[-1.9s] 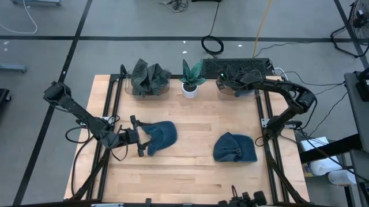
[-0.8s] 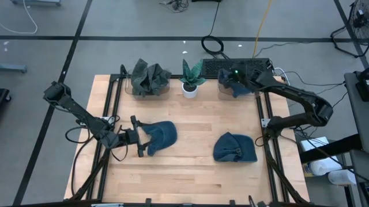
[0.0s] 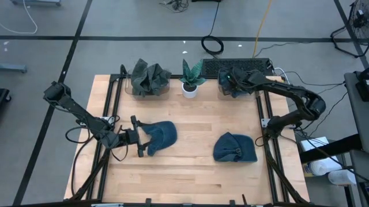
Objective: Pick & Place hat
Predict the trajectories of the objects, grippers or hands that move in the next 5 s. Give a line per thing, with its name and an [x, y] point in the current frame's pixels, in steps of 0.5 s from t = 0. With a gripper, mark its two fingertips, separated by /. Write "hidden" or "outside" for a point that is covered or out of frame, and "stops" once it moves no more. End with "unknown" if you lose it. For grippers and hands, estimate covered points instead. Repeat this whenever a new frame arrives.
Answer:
blue denim cap: [235, 148] [235, 148] [235, 148] [235, 148] [235, 148] [235, 148] [235, 148] [235, 148] [233, 149] [224, 153] [204, 152]
robot's right gripper: [234, 86]/[236, 86] [228, 85]/[229, 85] [227, 81]/[234, 78] [223, 92]/[230, 86] [229, 105]/[234, 96] [233, 132]/[235, 123] [239, 157]/[241, 146] [248, 167]/[249, 156] [246, 163]/[247, 156] [240, 163]/[240, 163] [221, 159]/[221, 159]

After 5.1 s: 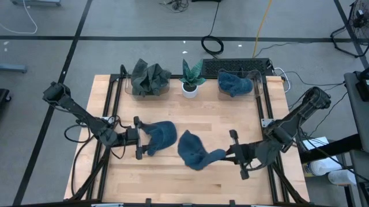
blue denim cap: [199, 151] [193, 162] [190, 161] [190, 163] [193, 152] [195, 138] [197, 125] [195, 121] [192, 122] [193, 117] [194, 115]
robot's left gripper: [157, 128]/[159, 144] [161, 128]/[160, 143] [167, 127]/[165, 144] [178, 133]/[173, 151] [179, 142]/[175, 152] [177, 138]/[177, 139] [179, 125]/[179, 125] [177, 120]/[177, 120] [172, 113]/[173, 113] [175, 111]/[175, 111] [176, 112]/[176, 112]
robot's right gripper: [218, 159]/[218, 159] [205, 159]/[205, 159] [197, 156]/[197, 156] [197, 156]/[197, 156] [195, 152]/[195, 152] [196, 138]/[196, 133] [210, 124]/[213, 113] [223, 129]/[223, 123] [223, 130]/[222, 126] [217, 128]/[216, 124] [213, 126]/[213, 124]

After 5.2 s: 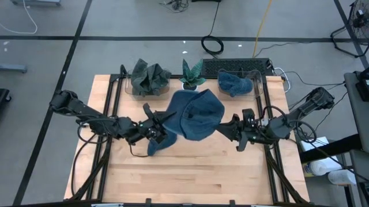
blue denim cap: [194, 114] [202, 114] [234, 137] [229, 110] [232, 87] [233, 85] [234, 82] stops
robot's left gripper: [176, 112]/[176, 112] [171, 111]/[174, 115] [169, 122]/[171, 130] [170, 123]/[171, 129] [169, 122]/[171, 129] [168, 119]/[170, 124] [168, 116]/[170, 121] stops
robot's right gripper: [213, 126]/[213, 126] [222, 129]/[222, 129] [236, 124]/[236, 124] [233, 109]/[233, 109] [231, 90]/[231, 90] [240, 75]/[240, 75] [249, 68]/[249, 68] [258, 67]/[258, 67] [260, 68]/[260, 68] [239, 72]/[239, 72] [234, 83]/[234, 83]

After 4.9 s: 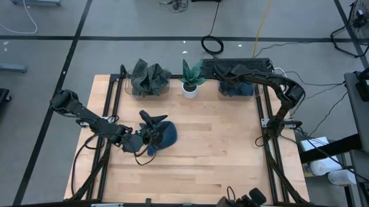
robot's left gripper: [168, 116]/[170, 121] [168, 116]/[170, 122] [168, 116]/[170, 122] [168, 115]/[171, 122] [166, 112]/[173, 124] [160, 113]/[166, 128] [157, 132]/[162, 142] [143, 140]/[152, 145] [139, 145]/[151, 148] [145, 146]/[156, 149] [151, 144]/[162, 148]
robot's right gripper: [235, 81]/[235, 81] [232, 85]/[232, 85] [229, 83]/[235, 79] [222, 85]/[230, 77] [205, 101]/[208, 89] [206, 130]/[204, 117] [214, 149]/[209, 135] [219, 158]/[212, 143] stops

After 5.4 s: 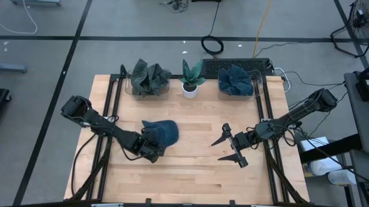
blue denim cap: [161, 135] [161, 134] [160, 131] [166, 126] [172, 121] [171, 136] [181, 122] [186, 109] [188, 112] [191, 115] [194, 118]
robot's left gripper: [153, 144]/[159, 146] [156, 145]/[156, 145] [155, 139]/[155, 140] [155, 134]/[155, 134] [157, 128]/[157, 129] [157, 128]/[157, 128] [166, 117]/[166, 117] [169, 103]/[169, 103] [170, 96]/[170, 97] [175, 101]/[175, 101] [179, 108]/[179, 109]
robot's right gripper: [217, 160]/[211, 146] [217, 159]/[212, 147] [216, 149]/[211, 137] [214, 128]/[210, 119] [209, 128]/[206, 116] [207, 128]/[205, 115] [195, 120]/[198, 108] [194, 109]/[197, 102] [196, 116]/[197, 107] [197, 120]/[199, 106] [189, 121]/[191, 109]

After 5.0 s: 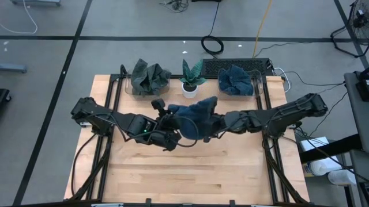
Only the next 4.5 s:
blue denim cap: [194, 118] [193, 113] [213, 101] [237, 82] [245, 82] [241, 84] [235, 87] [225, 102] [223, 126] [232, 149]
robot's left gripper: [179, 108]/[179, 109] [179, 111]/[179, 111] [179, 122]/[180, 128] [178, 123]/[180, 132] [178, 128]/[180, 136] [178, 128]/[179, 137] [179, 124]/[181, 132] [192, 130]/[193, 138] [204, 134]/[203, 142] [206, 142]/[204, 150]
robot's right gripper: [189, 121]/[191, 109] [193, 116]/[193, 114] [209, 108]/[209, 108] [229, 90]/[229, 90] [238, 87]/[238, 87] [240, 76]/[240, 76] [233, 82]/[233, 82] [223, 97]/[223, 97] [227, 129]/[227, 129] [238, 160]/[238, 160]

